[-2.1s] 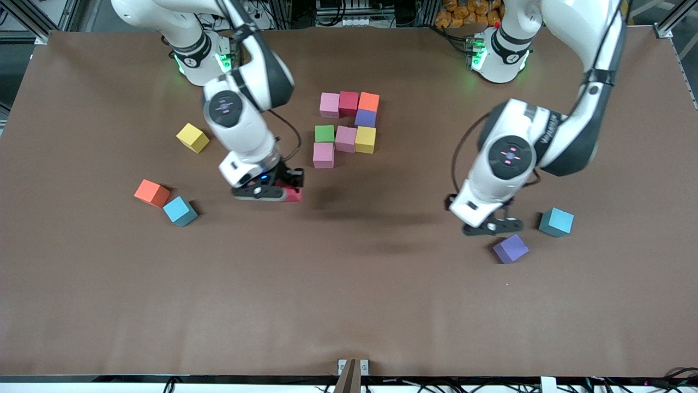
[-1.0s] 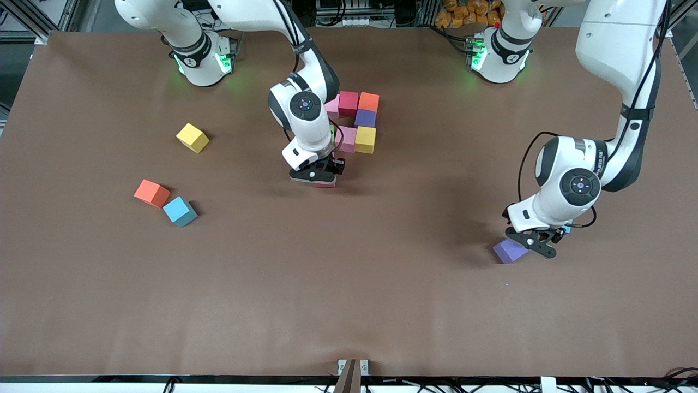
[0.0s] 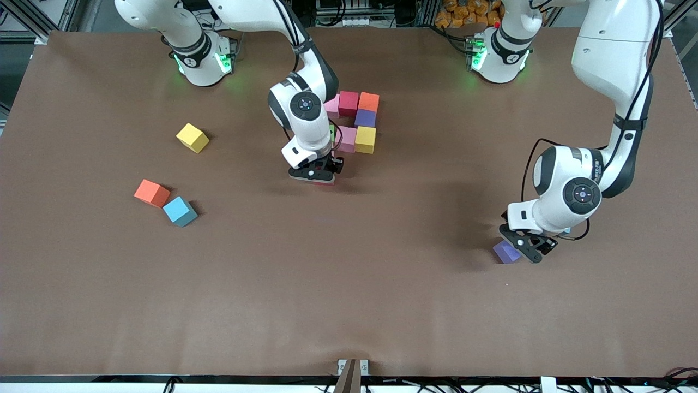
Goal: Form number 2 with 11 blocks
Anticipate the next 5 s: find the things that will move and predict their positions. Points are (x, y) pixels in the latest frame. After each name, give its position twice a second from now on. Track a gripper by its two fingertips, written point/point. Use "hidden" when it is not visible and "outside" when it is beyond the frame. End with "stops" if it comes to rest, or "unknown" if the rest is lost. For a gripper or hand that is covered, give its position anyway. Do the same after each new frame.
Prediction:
purple cube: (510, 249) (510, 249) (510, 249) (510, 249) (510, 249) (510, 249) (509, 250) hidden (448, 228) (431, 219) (407, 205)
robot's left gripper: (508, 226)/(532, 247) (508, 230)/(532, 252) (508, 233)/(531, 256) (506, 236)/(528, 259) (503, 236)/(525, 259) (500, 237)/(521, 258) (504, 244)/(518, 258) (489, 239)/(505, 250) (449, 228)/(466, 234) (419, 218)/(435, 216) (390, 205)/(402, 194)
robot's right gripper: (315, 173)/(332, 175) (315, 173)/(331, 175) (315, 173)/(331, 175) (315, 173)/(331, 175) (315, 173)/(331, 175) (307, 169)/(333, 174) (307, 172)/(333, 179) (289, 184)/(317, 189) (218, 207)/(248, 202) (165, 220)/(192, 205) (162, 225)/(185, 205)

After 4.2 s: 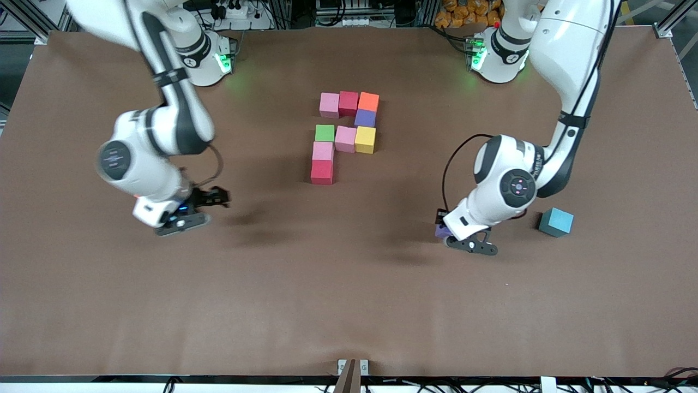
purple cube: (448, 228) (424, 215) (400, 201) (375, 188) (361, 180) (350, 175) (347, 175) stops
light blue cube: hidden hidden hidden (182, 212) (182, 212) (182, 212) (185, 213) (187, 214) (194, 216) (210, 216) (224, 216)
robot's left gripper: (442, 226)/(459, 230) (406, 213)/(422, 208) (386, 203)/(396, 190) (374, 194)/(379, 179) (351, 183)/(354, 168) (349, 181)/(351, 166) (347, 182)/(348, 167) stops
robot's right gripper: (195, 214)/(225, 205) (164, 221)/(189, 204) (164, 224)/(187, 205) (175, 221)/(196, 203) (172, 222)/(194, 204) (177, 219)/(192, 206) (179, 218)/(191, 208) (182, 220)/(195, 209) (189, 223)/(201, 211) (205, 222)/(217, 211) (219, 222)/(232, 210)

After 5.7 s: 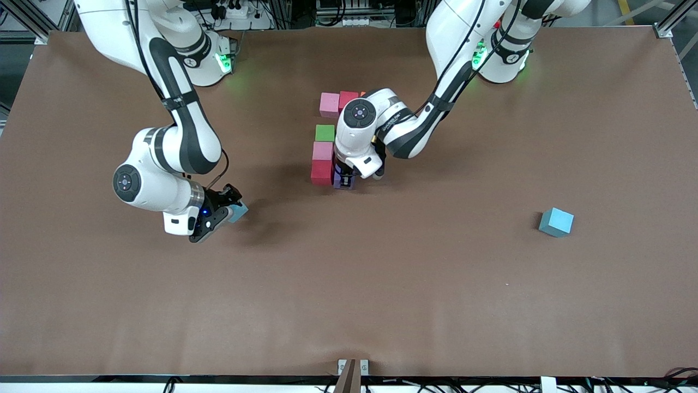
light blue cube: (232, 210) (232, 207) (232, 207) (231, 206) (231, 206) (232, 206) (233, 206) (244, 203) (262, 199) hidden hidden
robot's left gripper: (343, 184)/(344, 169) (344, 181)/(346, 166) (343, 181)/(344, 166) (343, 181)/(344, 166) (343, 181)/(344, 167) (342, 182)/(343, 168) (341, 187)/(343, 161) (339, 180)/(345, 154) (357, 185)/(373, 160) (422, 193)/(450, 173) (490, 189)/(526, 181)
robot's right gripper: (227, 215)/(240, 204) (227, 213)/(240, 202) (227, 212)/(239, 200) (227, 212)/(239, 200) (226, 212)/(239, 200) (227, 212)/(239, 200) (227, 212)/(239, 200) (240, 208)/(252, 196) (252, 204)/(265, 193) (293, 198)/(306, 185) (334, 199)/(344, 184)

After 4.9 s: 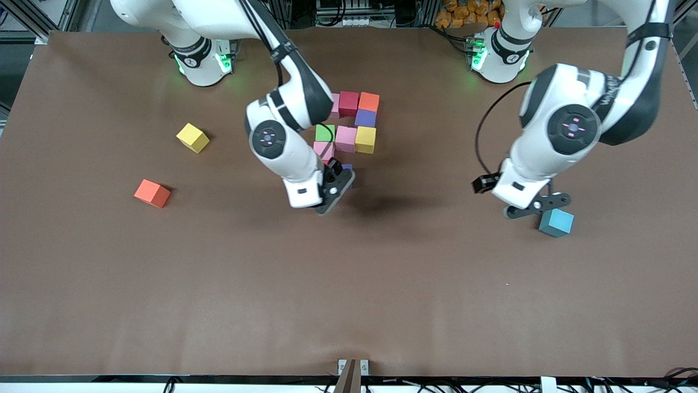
light blue cube: hidden hidden (375, 183) (368, 177) (367, 174) (364, 175) (361, 177) stops
robot's left gripper: (483, 190)/(518, 181) (523, 186)/(558, 187) (532, 186)/(566, 187) (552, 189)/(587, 190) (571, 192)/(610, 193) (570, 192)/(610, 194) (574, 192)/(617, 195) (578, 178)/(622, 180) (580, 163)/(625, 162) (584, 158)/(629, 158) (589, 155)/(635, 154)
robot's right gripper: (328, 199)/(339, 184) (361, 197)/(367, 181) (377, 190)/(378, 174) (371, 183)/(371, 168) (369, 180)/(369, 165) (367, 182)/(367, 167) (364, 184)/(364, 169) (358, 190)/(359, 165) (356, 181)/(357, 153) (320, 183)/(330, 153) (193, 204)/(219, 177)

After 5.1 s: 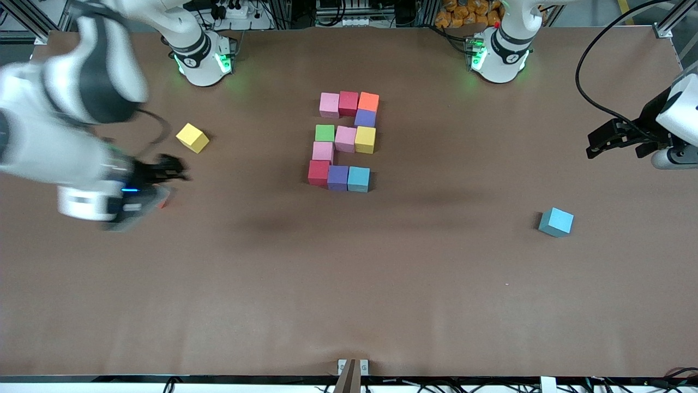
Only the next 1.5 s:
robot's right gripper: (152, 200)/(183, 178) (51, 168)/(89, 159) (69, 145)/(109, 141) (71, 139)/(112, 137)

